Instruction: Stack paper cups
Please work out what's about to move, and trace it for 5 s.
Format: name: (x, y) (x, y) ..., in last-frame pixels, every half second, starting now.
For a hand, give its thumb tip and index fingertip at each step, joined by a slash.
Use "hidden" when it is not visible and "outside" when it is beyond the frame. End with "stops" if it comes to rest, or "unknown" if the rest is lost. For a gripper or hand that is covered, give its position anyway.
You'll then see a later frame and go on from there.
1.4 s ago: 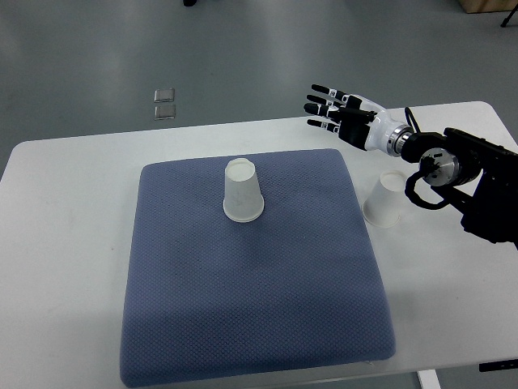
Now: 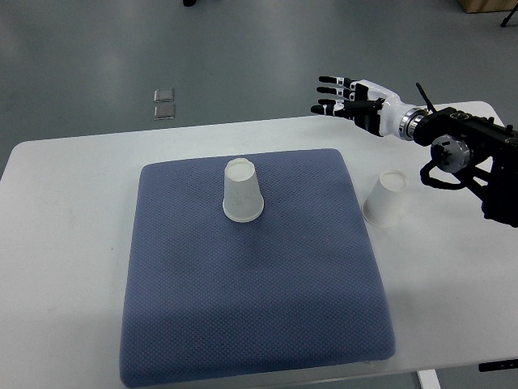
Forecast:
white paper cup: (386, 199) (386, 199) (386, 199) (386, 199) (386, 199) (385, 198) (384, 197) (382, 191) (380, 176) (316, 146) (262, 126)
five-fingered robot hand: (312, 109)/(319, 79) (353, 133)/(346, 90) (402, 175)/(371, 128) (399, 196)/(368, 150) (397, 201)/(369, 155) (394, 201)/(370, 163) (391, 198)/(371, 171) (389, 191)/(371, 168) (386, 176)/(370, 154) (323, 145)/(301, 124) (268, 123)/(242, 103)

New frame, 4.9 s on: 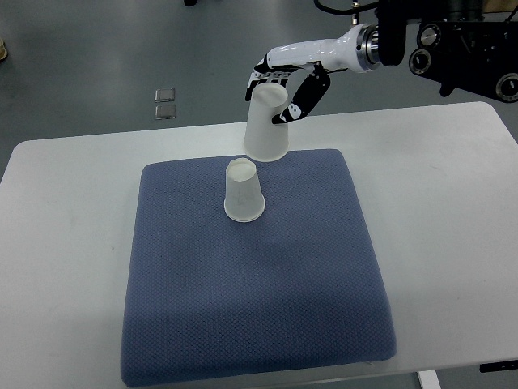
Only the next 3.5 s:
white paper cup: (266, 123) (248, 136) (234, 149) (236, 162) (239, 174) (242, 184) stops
five-fingered robot hand: (273, 121)/(247, 100) (252, 134)/(225, 114) (235, 146)/(208, 126) (238, 156)/(205, 130) (241, 166)/(203, 134) (240, 166)/(203, 123) (263, 136)/(252, 95) (287, 109)/(299, 75)

